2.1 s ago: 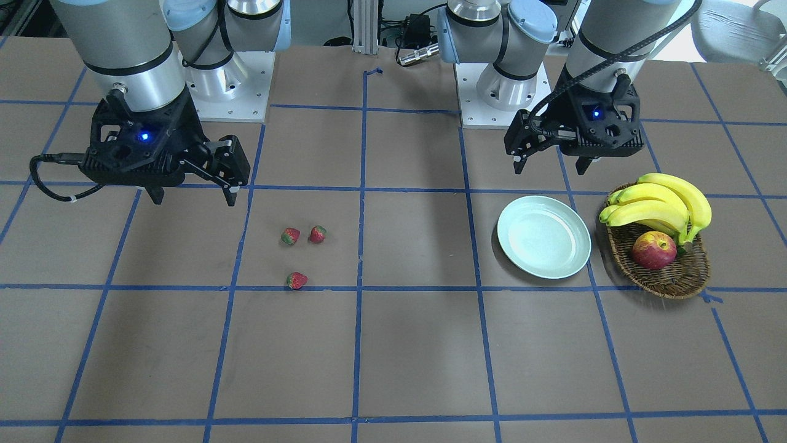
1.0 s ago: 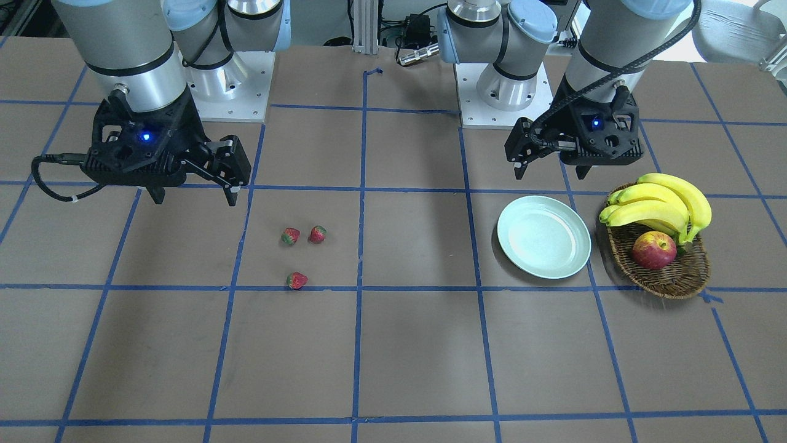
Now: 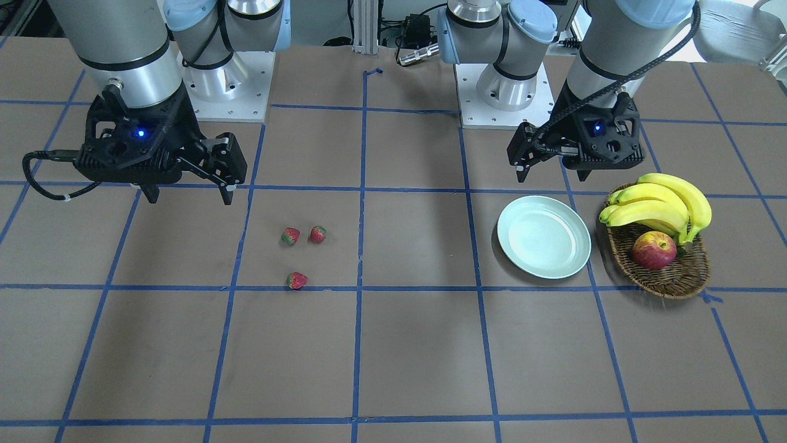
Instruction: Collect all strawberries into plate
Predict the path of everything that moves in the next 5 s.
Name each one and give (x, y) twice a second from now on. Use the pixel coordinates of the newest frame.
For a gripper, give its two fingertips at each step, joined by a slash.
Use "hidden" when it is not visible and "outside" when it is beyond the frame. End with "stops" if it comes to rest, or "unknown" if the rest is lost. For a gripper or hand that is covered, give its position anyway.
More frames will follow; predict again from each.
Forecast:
red strawberry: (296, 281) (296, 281) (296, 281) (296, 281) (296, 281) (296, 281) (296, 281) (333, 266) (383, 247) (409, 236) (409, 236)
robot's right gripper: (229, 200)/(161, 198) (232, 203)/(166, 201) (267, 228)/(211, 220) (311, 272)/(264, 261) (317, 283)/(275, 272) (317, 282)/(279, 272) (306, 280)/(290, 276) (352, 269)/(335, 266) (413, 237)/(397, 234) (421, 232)/(395, 227) (390, 237)/(347, 229)

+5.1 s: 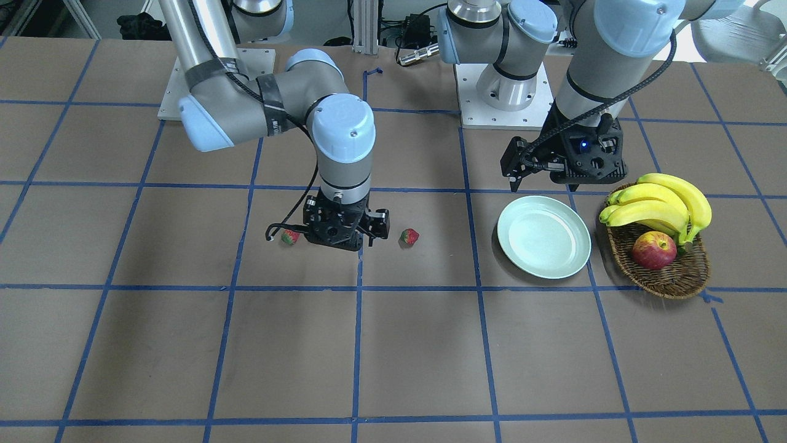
red strawberry: hidden hidden (317, 234) (317, 234) (317, 234) hidden hidden hidden (392, 236) stops
robot's left gripper: (568, 187)/(515, 188) (565, 187)/(513, 188) (563, 186)/(511, 187) (563, 185)/(511, 186) (568, 183)/(516, 185) (571, 182)/(519, 184) (572, 182)/(519, 184) (580, 183)/(527, 185) (586, 184)/(533, 186) (580, 169)/(525, 170) (565, 134)/(507, 133)
robot's right gripper: (373, 239)/(329, 231) (334, 238)/(292, 224) (331, 246)/(303, 218) (332, 247)/(310, 222) (325, 240)/(316, 230) (355, 241)/(343, 234) (390, 244)/(378, 239) (399, 247)/(366, 235) (333, 251)/(292, 236) (302, 237)/(264, 223) (301, 239)/(272, 228)

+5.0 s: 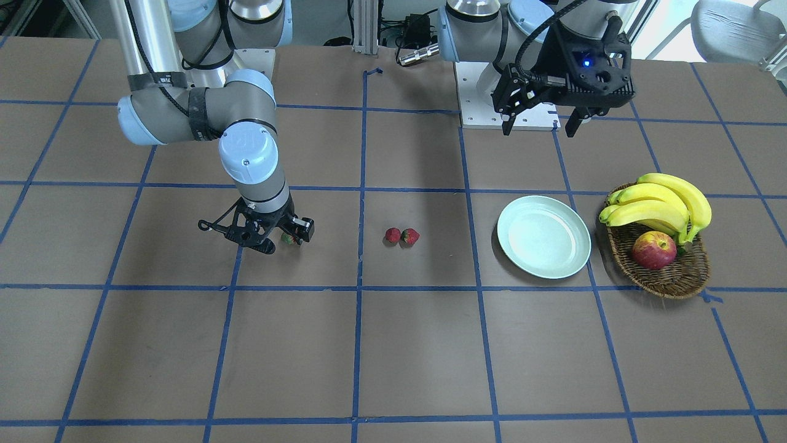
red strawberry: (290, 236) (290, 236) (346, 250) (373, 257) (384, 260) (391, 262) stops
robot's left gripper: (565, 135)/(508, 134) (560, 132)/(503, 131) (558, 134)/(501, 133) (552, 134)/(497, 133) (551, 134)/(497, 133) (553, 137)/(499, 136) (552, 144)/(498, 143) (526, 172)/(473, 171) (469, 213)/(421, 210) (436, 240)/(391, 236) (417, 259)/(375, 255)
robot's right gripper: (301, 238)/(271, 228) (295, 239)/(282, 234) (349, 250)/(336, 245) (400, 261)/(387, 255) (405, 256)/(371, 242) (339, 234)/(291, 224) (259, 197)/(202, 190) (238, 161)/(173, 155) stops

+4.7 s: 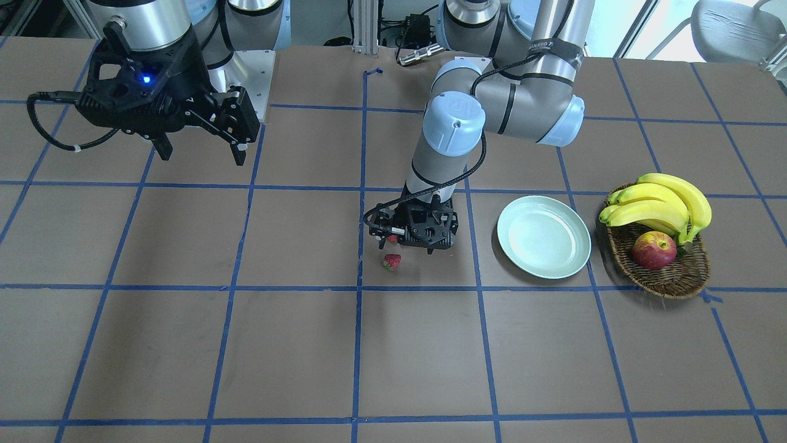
red strawberry: (391, 262) (391, 262) (392, 262) (454, 260) (516, 258) hidden hidden hidden hidden hidden (569, 244)
robot's left gripper: (427, 249)/(383, 245) (414, 262)/(374, 258) (400, 266)/(383, 264) (429, 271)/(412, 270) (527, 262)/(510, 262) (563, 244)/(548, 246) (576, 240)/(561, 241) (595, 232)/(552, 236) (547, 222)/(506, 233) (488, 213)/(452, 233) (450, 214)/(418, 237)

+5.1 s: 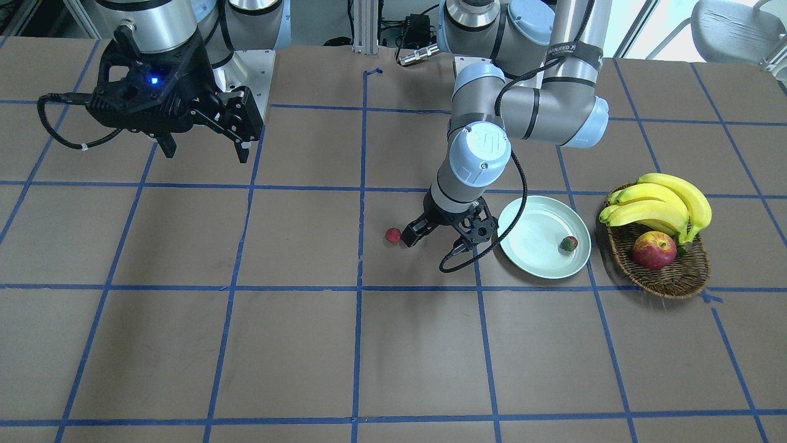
robot's left gripper: (444, 216)/(413, 240) (430, 219)/(404, 247) (425, 223)/(402, 249) (413, 233)/(403, 244) (442, 244)/(431, 254) (519, 242)/(505, 250) (553, 230)/(538, 236) (568, 224)/(530, 239) (515, 220)/(480, 241) (446, 222)/(416, 247) (412, 227)/(384, 252)

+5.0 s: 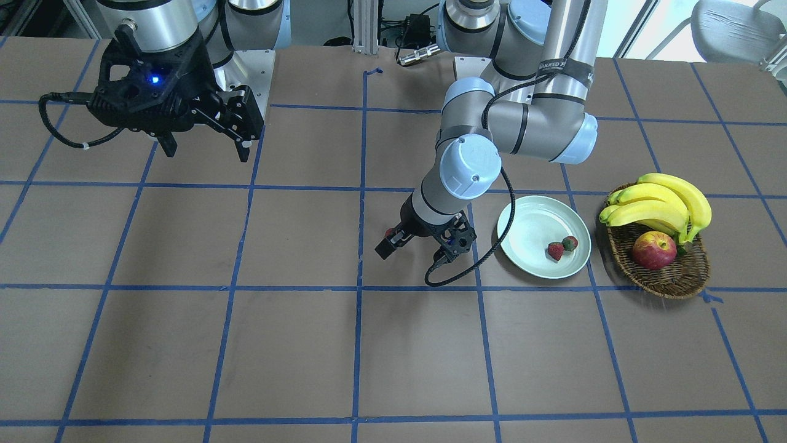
red strawberry: (392, 236) hidden hidden hidden (482, 242) hidden hidden hidden hidden (551, 213) (551, 213)
robot's left gripper: (413, 226)/(385, 252) (407, 222)/(380, 246) (399, 232)/(385, 243) (403, 241)/(396, 246) (464, 244)/(457, 248) (540, 227)/(532, 231) (567, 212)/(535, 227) (590, 201)/(546, 218) (592, 181)/(539, 186) (590, 153)/(534, 152) (586, 145)/(530, 143)

